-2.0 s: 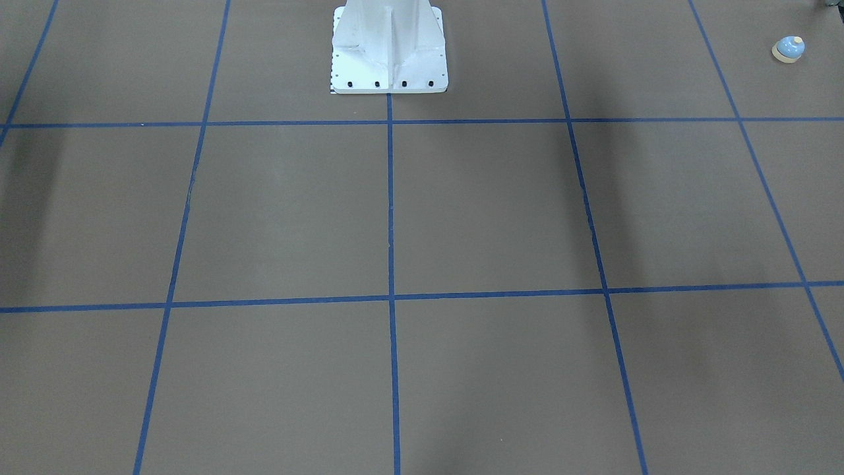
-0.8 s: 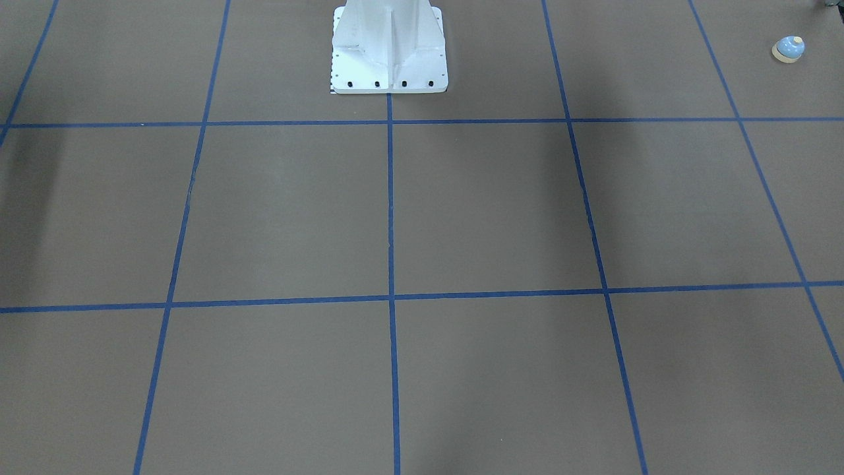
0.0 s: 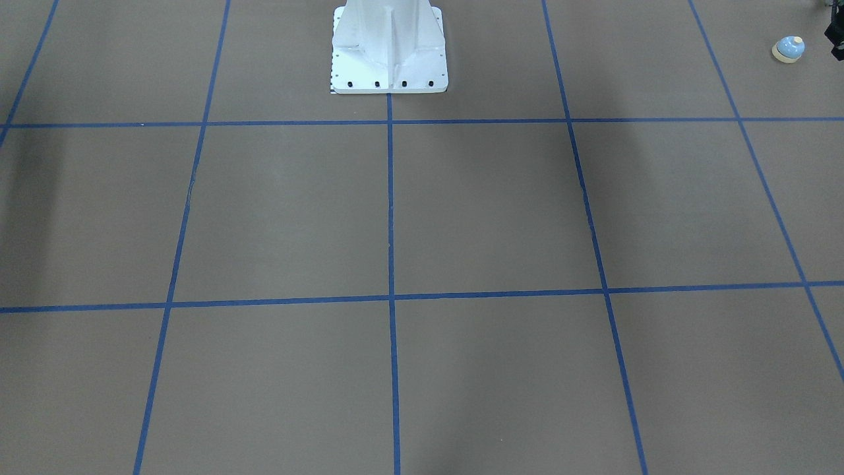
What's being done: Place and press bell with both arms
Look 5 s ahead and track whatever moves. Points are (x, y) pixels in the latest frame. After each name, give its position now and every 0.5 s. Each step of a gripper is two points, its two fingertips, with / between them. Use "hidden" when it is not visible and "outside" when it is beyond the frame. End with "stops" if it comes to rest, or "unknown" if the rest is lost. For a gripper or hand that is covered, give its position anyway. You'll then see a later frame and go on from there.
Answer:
robot's left gripper: outside/(839, 58) (841, 23)/(794, 63) (776, 17)/(752, 64) outside/(774, 45) (788, 29)/(800, 68) (819, 40)/(838, 73) (801, 40)/(821, 71) (791, 39)/(811, 68) (783, 36)/(801, 65) (768, 26)/(785, 55) (788, 19)/(807, 47)

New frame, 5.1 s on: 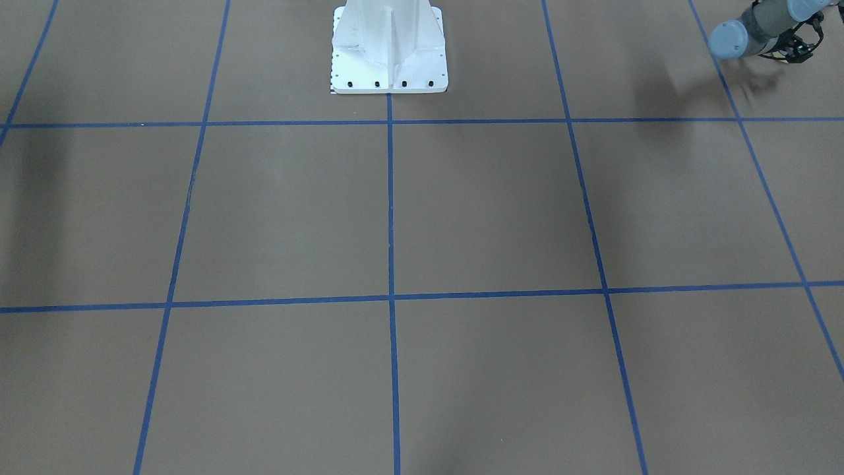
robot's left gripper: (791, 18)/(810, 47) (791, 21)/(811, 49) (792, 24)/(812, 52) (790, 25)/(809, 53) (789, 26)/(808, 54) (788, 29)/(806, 56) (786, 31)/(804, 58) (797, 31)/(810, 49) (808, 7)/(820, 28) outside outside

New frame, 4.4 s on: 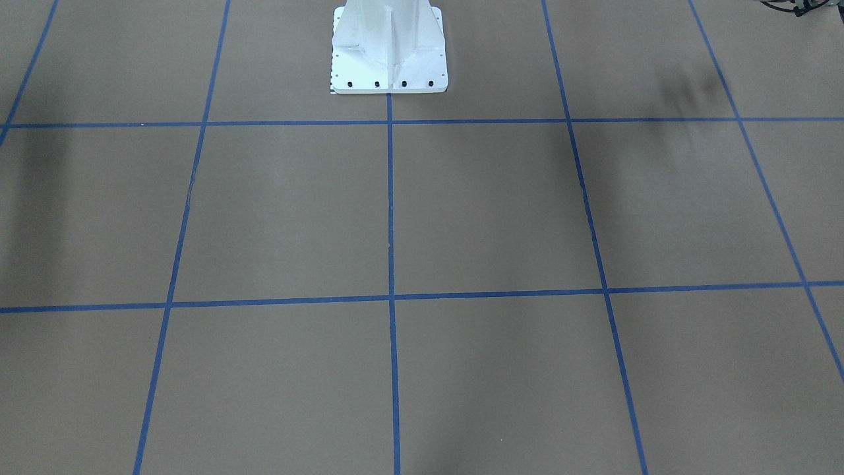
small blue bell: hidden hidden hidden hidden (595, 49) (581, 112) (543, 157) (490, 191) (438, 223) (404, 236) (382, 246)
robot's left gripper: outside outside outside/(707, 4) outside/(635, 22) (590, 41)/(587, 68) (585, 109)/(572, 137) (569, 167)/(541, 185) (503, 208)/(468, 213) (452, 236)/(420, 232) (409, 246)/(378, 240) (395, 258)/(364, 253)

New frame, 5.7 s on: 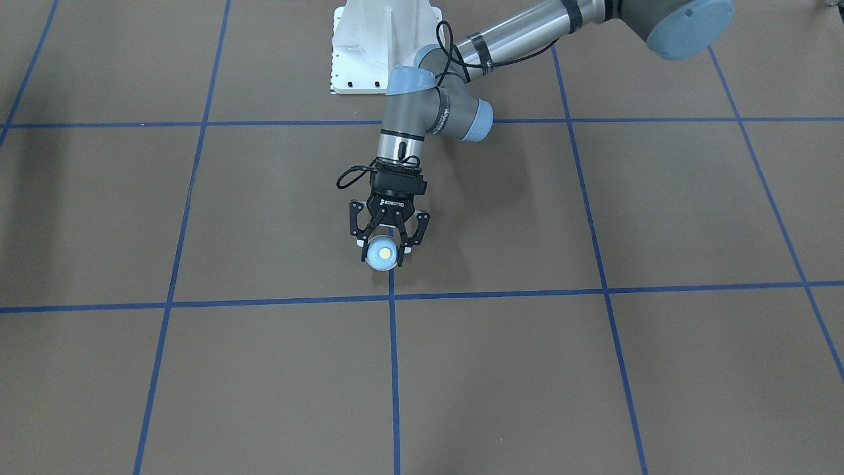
small blue bell: (381, 253) (384, 266) (386, 275) (386, 276) (386, 277) (386, 277) (386, 277) (386, 277) (386, 277) (386, 277) hidden
robot's left gripper: (395, 265)/(364, 261) (405, 281)/(373, 278) (401, 288)/(369, 285) (404, 292)/(371, 290) (415, 296)/(365, 291) (464, 332)/(411, 326) (657, 317)/(604, 309) (811, 253)/(755, 241) outside/(819, 213) outside/(825, 205) outside/(825, 206)
robot's right gripper: outside outside outside outside outside outside outside (205, 225)/(145, 230) (312, 218)/(269, 219) (367, 242)/(367, 242) (388, 261)/(388, 261)

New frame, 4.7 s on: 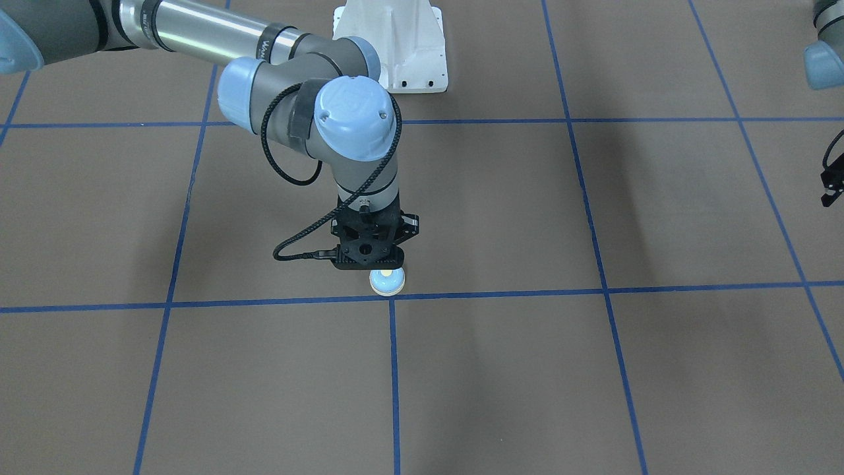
robot's left gripper: outside/(825, 205) outside/(825, 206) outside/(826, 207) outside/(826, 208) outside/(826, 208) outside/(826, 209) outside/(826, 209) outside/(826, 209) outside/(826, 206) outside/(829, 199) outside
robot's right gripper: (378, 250)/(378, 250) (392, 264)/(392, 264) (391, 270)/(391, 270) (388, 277)/(388, 277) (387, 279)/(387, 279) (388, 277)/(388, 277) (385, 275)/(385, 275) (390, 272)/(390, 272) (350, 263)/(335, 263) (187, 247)/(127, 259) outside

